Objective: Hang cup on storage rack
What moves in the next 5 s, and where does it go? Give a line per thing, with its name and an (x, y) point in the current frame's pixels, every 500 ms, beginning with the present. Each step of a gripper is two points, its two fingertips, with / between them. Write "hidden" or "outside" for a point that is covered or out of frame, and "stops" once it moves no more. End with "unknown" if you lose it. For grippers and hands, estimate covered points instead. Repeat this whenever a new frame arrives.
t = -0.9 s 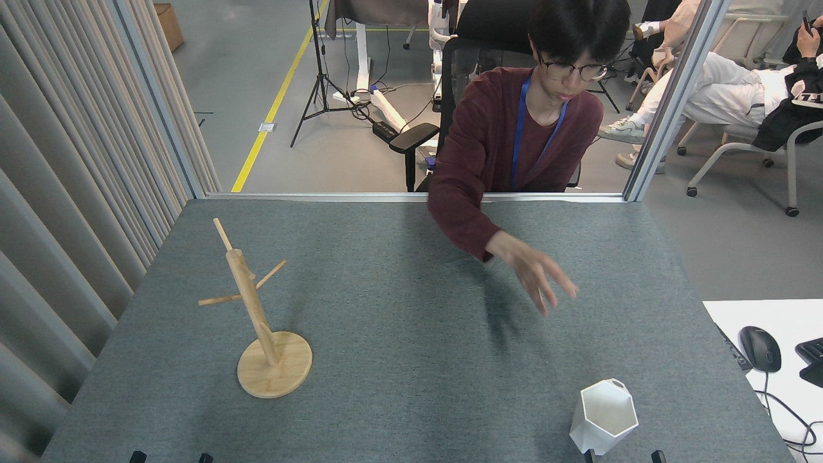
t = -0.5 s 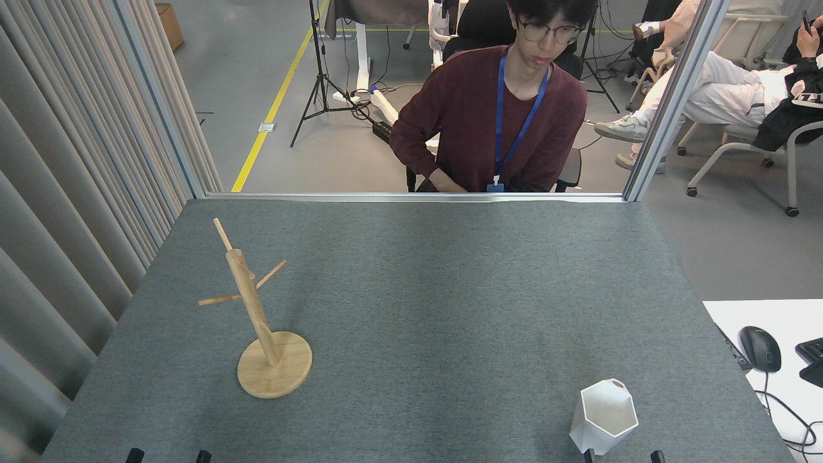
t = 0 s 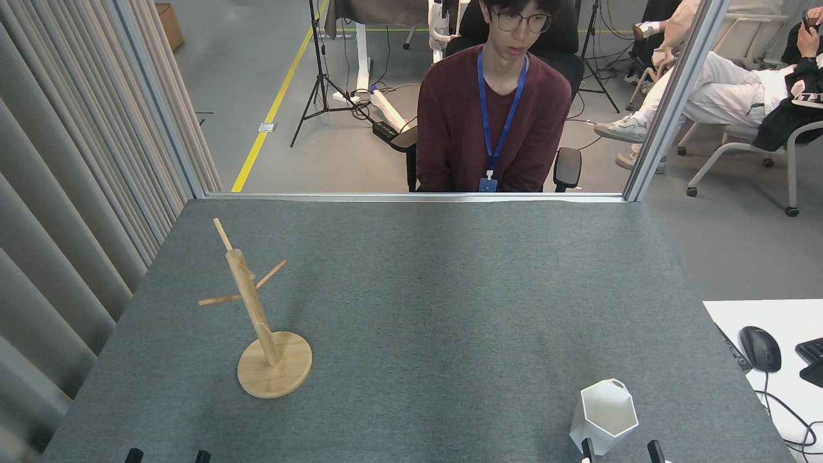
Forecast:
white hexagonal cup: (603, 417) (603, 417) (603, 417) (598, 399) (545, 351) (409, 377) (368, 404) (347, 423) (344, 422) (343, 422) (320, 413)
robot's left gripper: (140, 447)/(201, 448) (137, 447)/(200, 448) (135, 447)/(197, 448) (130, 442)/(194, 442) (271, 420)/(325, 441) (319, 418)/(372, 447) (334, 408)/(386, 439) (347, 406)/(382, 427) (354, 401)/(378, 415) (354, 403)/(377, 417) (334, 399)/(359, 411)
robot's right gripper: (647, 439)/(587, 440) (642, 423)/(583, 423) (635, 415)/(578, 413) (617, 402)/(582, 400) (527, 327)/(491, 333) (406, 359)/(369, 378) (377, 396)/(339, 420) (355, 413)/(316, 441) (370, 410)/(310, 452) (372, 388)/(307, 429) (558, 359)/(500, 355)

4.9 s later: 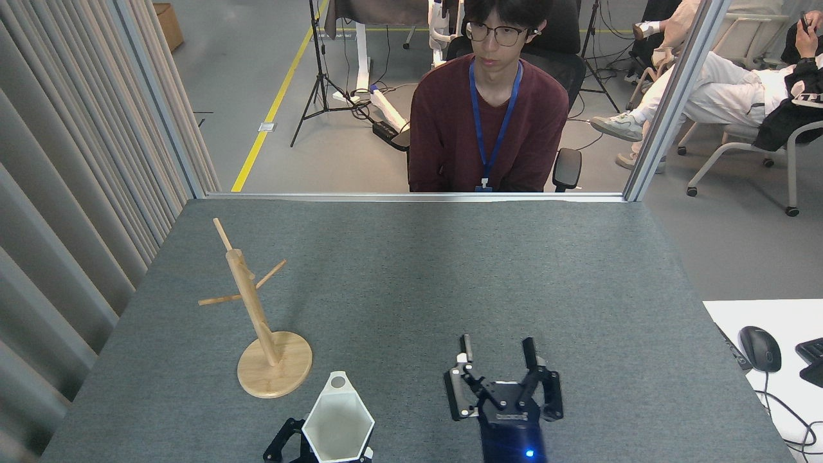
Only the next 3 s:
white hexagonal cup: (338, 421) (237, 377) (168, 339) (190, 320) (221, 324) (228, 332) (225, 331)
robot's left gripper: (343, 401)/(368, 414) (247, 378)/(276, 382) (155, 326)/(186, 326) (179, 304)/(209, 308) (205, 307)/(239, 317) (207, 321)/(262, 339) (174, 390)/(233, 397)
robot's right gripper: (523, 337)/(465, 336) (592, 431)/(532, 432) (583, 434)/(524, 436) stops

